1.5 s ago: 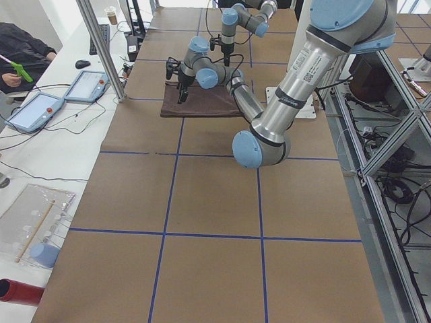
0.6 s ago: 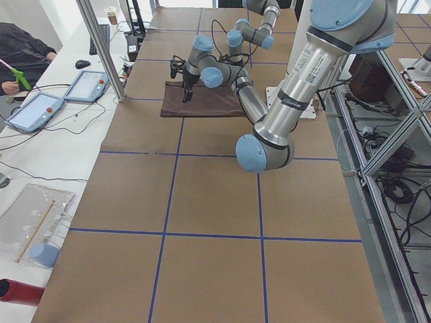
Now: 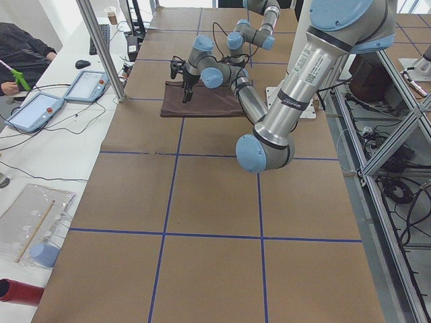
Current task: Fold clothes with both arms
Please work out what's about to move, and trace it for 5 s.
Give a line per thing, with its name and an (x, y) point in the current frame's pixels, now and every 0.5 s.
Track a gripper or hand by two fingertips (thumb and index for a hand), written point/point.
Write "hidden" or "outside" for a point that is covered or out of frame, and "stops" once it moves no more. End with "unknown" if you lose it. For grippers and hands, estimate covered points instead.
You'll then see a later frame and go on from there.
green-handled reacher stick: (16, 75) (16, 75) (16, 75) (16, 75) (17, 72) (18, 68) (18, 66) (18, 66) (18, 66) (14, 68) (11, 69)
hand on the left: (16, 84)/(19, 88) (16, 84)/(19, 88) (16, 84)/(19, 88) (16, 84)/(20, 88) (16, 85)/(20, 89) (16, 85)/(20, 89) (16, 85)/(20, 89) (17, 85)/(20, 89) (16, 83)/(20, 87) (14, 78)/(18, 83) (13, 75)/(17, 80)
robot's left gripper: (184, 103)/(183, 89) (184, 102)/(183, 89) (184, 102)/(184, 88) (184, 102)/(184, 88) (184, 102)/(184, 88) (187, 103)/(186, 89) (211, 107)/(206, 94) (232, 114)/(224, 102) (246, 115)/(238, 105) (248, 116)/(241, 108) (246, 116)/(243, 112)
robot's right gripper: (242, 85)/(241, 75) (243, 85)/(242, 75) (243, 84)/(242, 74) (241, 81)/(240, 71) (241, 77)/(240, 67) (233, 76)/(232, 66) (220, 71)/(219, 64) (219, 67)/(219, 62) stops

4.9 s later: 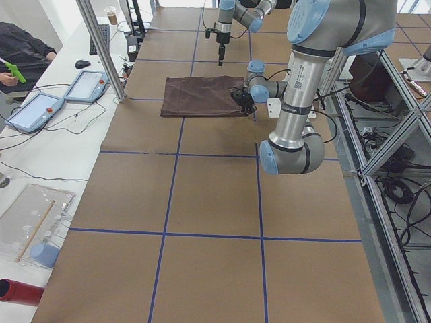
green-handled reacher stick: (11, 69) (11, 71) (11, 74) (12, 75) (14, 73) (17, 72) (20, 69) (23, 64) (24, 58) (25, 53) (25, 45)
hand on the left: (13, 75)/(17, 79) (13, 77)/(17, 82) (13, 80)/(17, 84) (14, 80)/(18, 85) (16, 79)/(20, 83) (17, 77)/(21, 82) (21, 75)/(25, 80) (24, 74)/(28, 79) outside outside outside
hand on the right: (48, 57)/(50, 61) (48, 57)/(50, 61) (48, 57)/(50, 61) (46, 57)/(48, 62) (42, 59)/(45, 64) (38, 60)/(41, 66) (29, 61)/(31, 68) (20, 60)/(21, 66) (20, 54)/(19, 56) (20, 48)/(16, 47) (19, 41)/(14, 39)
robot's left gripper: (246, 116)/(243, 111) (245, 113)/(245, 113) (244, 109)/(244, 109) stops
robot's right gripper: (220, 66)/(220, 61) (220, 66)/(220, 61) (221, 68)/(224, 63) (229, 77)/(235, 71) (238, 82)/(243, 75) (239, 84)/(245, 77) (238, 86)/(244, 80) stops

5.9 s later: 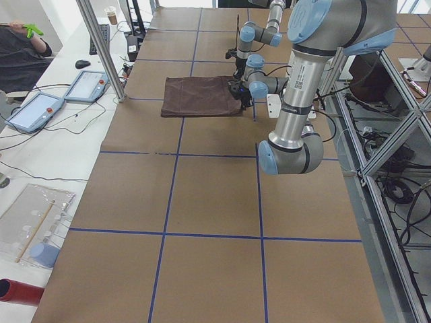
dark brown cloth: (203, 97) (205, 98) (208, 100) (209, 101) (211, 102) (209, 103) (204, 103) (199, 104) stops
green-handled reacher stick: (24, 28) (25, 26) (26, 24) (24, 24) (23, 25) (23, 25) (24, 25) (24, 24) (27, 19) (28, 16) (28, 14)
hand on the right: (18, 28)/(10, 26) (19, 26)/(11, 24) (19, 24)/(12, 22) (18, 24)/(12, 22) (18, 24)/(12, 22) (18, 24)/(12, 22) (20, 24)/(14, 22) (22, 23)/(16, 21) (26, 19)/(22, 17) (27, 16)/(23, 14) (26, 14)/(22, 12)
robot's left gripper: (242, 108)/(242, 108) (243, 106)/(243, 106) (249, 101)/(249, 101) (259, 97)/(259, 96) (248, 94)/(248, 94) (206, 96)/(206, 96) (175, 110)/(175, 108) (170, 114)/(167, 102) (165, 118)/(164, 103) stops
robot's right gripper: (238, 83)/(238, 83) (237, 83)/(237, 83) (241, 79)/(241, 79) (250, 77)/(250, 77) (237, 78)/(237, 78) (206, 81)/(206, 81) (183, 85)/(186, 83) (174, 79)/(183, 76) (179, 79)/(185, 73) (187, 79)/(189, 72) (197, 88)/(197, 81)

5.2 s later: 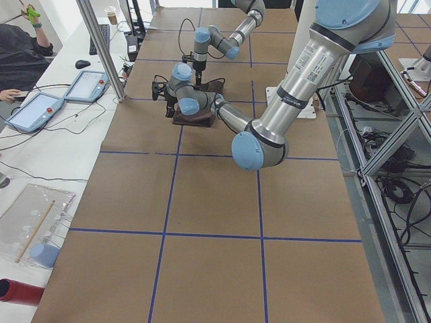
hand on the right: (26, 13)/(22, 11) (25, 14)/(21, 11) (24, 15)/(20, 12) (22, 16)/(17, 13) stops
robot's right gripper: (198, 90)/(197, 83) (200, 92)/(199, 88) (199, 90)/(199, 90) (193, 85)/(193, 85) (187, 79)/(187, 79) (192, 83)/(192, 82) (187, 84)/(190, 78) (181, 83)/(190, 77) (181, 85)/(192, 80) (183, 85)/(190, 83) (183, 81)/(183, 81)

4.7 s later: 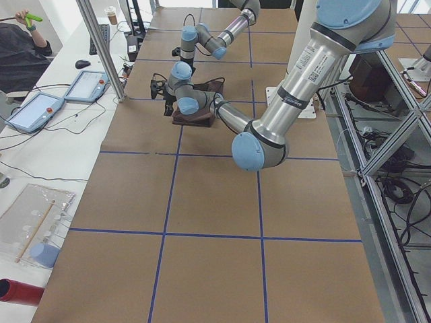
dark brown cloth: (198, 104) (194, 101) (193, 100) (191, 100) (191, 100) (191, 99) (192, 99) (192, 99) (191, 97) (188, 93) (185, 91)
robot's right gripper: (184, 84)/(187, 83) (180, 77)/(181, 77) (177, 74)/(181, 73) (175, 73)/(186, 68) (189, 85)/(195, 78) (191, 86)/(195, 78) (192, 86)/(195, 78) (193, 85)/(194, 82) (192, 83)/(192, 83) (185, 76)/(185, 76) (175, 72)/(175, 72)

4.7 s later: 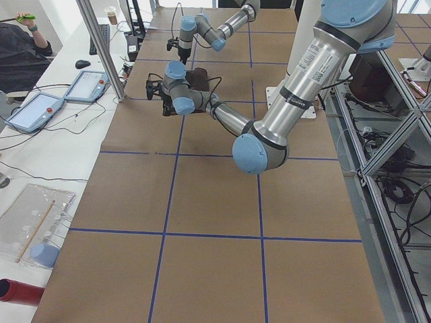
robot's left gripper: (165, 115)/(164, 100) (165, 114)/(164, 99) (165, 113)/(164, 98) (164, 121)/(165, 104) (144, 168)/(154, 151) (139, 235)/(156, 214) (152, 251)/(164, 227) (169, 234)/(177, 211) (174, 230)/(181, 207) (178, 236)/(186, 212) (186, 244)/(193, 220)
robot's right gripper: (182, 73)/(182, 73) (169, 74)/(170, 74) (162, 70)/(164, 67) (166, 54)/(169, 47) (182, 26)/(184, 18) (203, 13)/(203, 6) (211, 15)/(211, 9) (213, 13)/(213, 9) (214, 13)/(214, 8) (219, 8)/(219, 4) (220, 7)/(221, 3)

